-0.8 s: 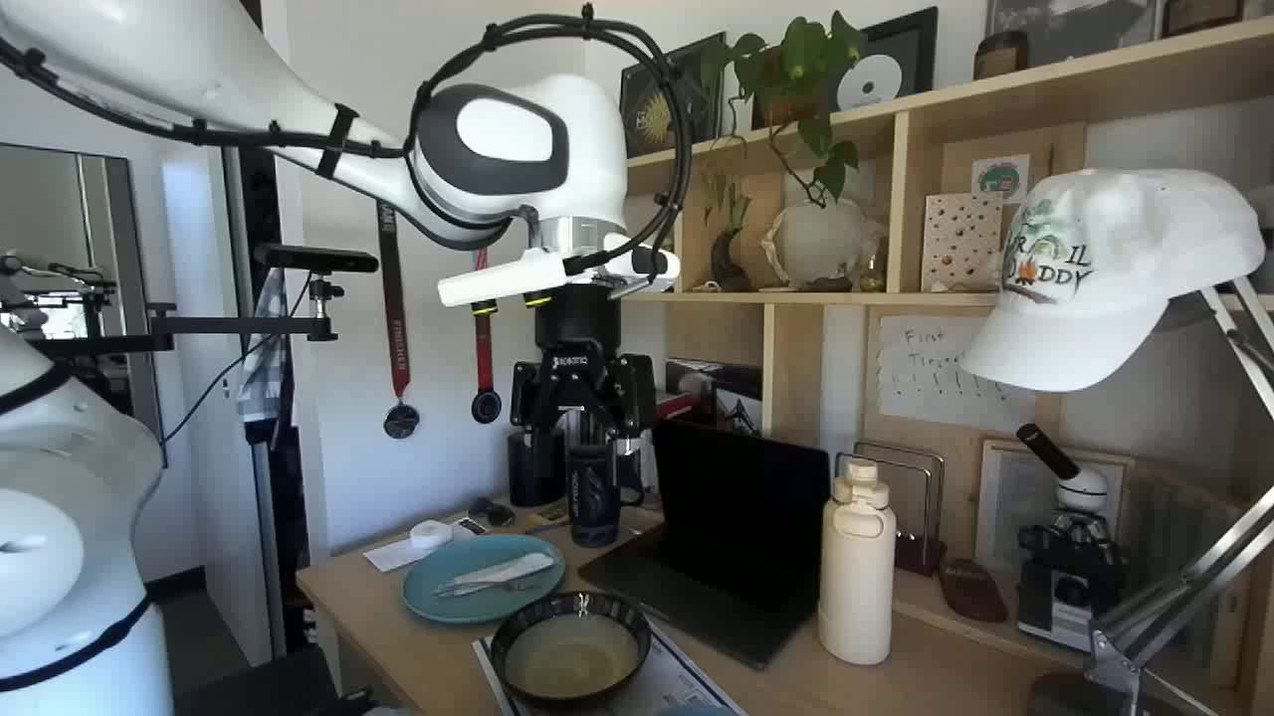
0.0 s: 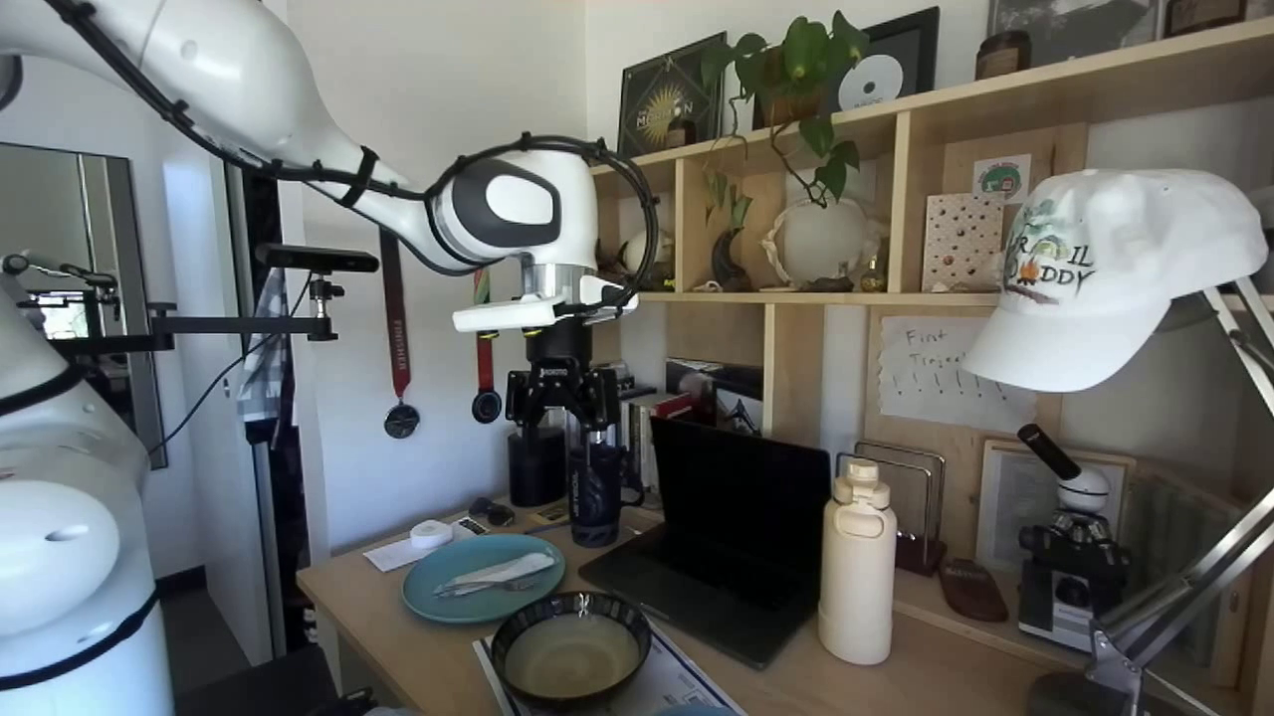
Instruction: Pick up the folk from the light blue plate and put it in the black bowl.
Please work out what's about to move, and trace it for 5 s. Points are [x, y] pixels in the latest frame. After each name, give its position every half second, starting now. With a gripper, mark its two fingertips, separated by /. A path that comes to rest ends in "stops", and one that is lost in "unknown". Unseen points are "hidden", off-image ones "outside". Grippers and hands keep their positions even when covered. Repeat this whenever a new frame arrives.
gripper: [592, 464]/[534, 459] [574, 496]/[532, 478] [527, 505]/[495, 482] [505, 554]/[479, 525] [502, 590]/[478, 559] [499, 590]/[477, 559] [489, 587]/[472, 562] [479, 581]/[474, 573] [479, 587]/[476, 583] [487, 592]/[472, 574] [479, 588]/[477, 585]

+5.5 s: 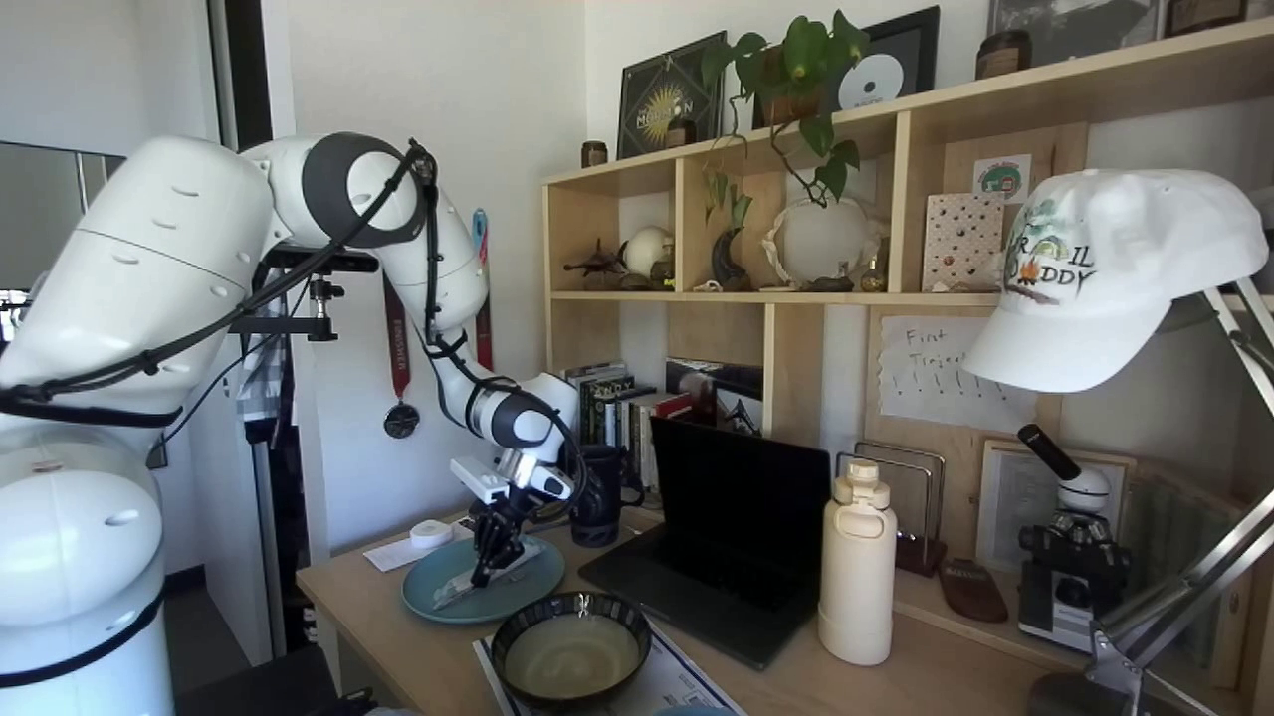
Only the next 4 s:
metal fork: [490, 579] [495, 554] [490, 521] [477, 527] [460, 559] [494, 610] [529, 654] [549, 660] [549, 660]
gripper: [481, 586]/[479, 584] [493, 561]/[490, 558] [494, 517]/[492, 514] [477, 495]/[475, 492] [454, 557]/[454, 553] [475, 593]/[474, 589] [488, 606]/[489, 605] [495, 623]/[498, 601] [534, 587]/[527, 546]

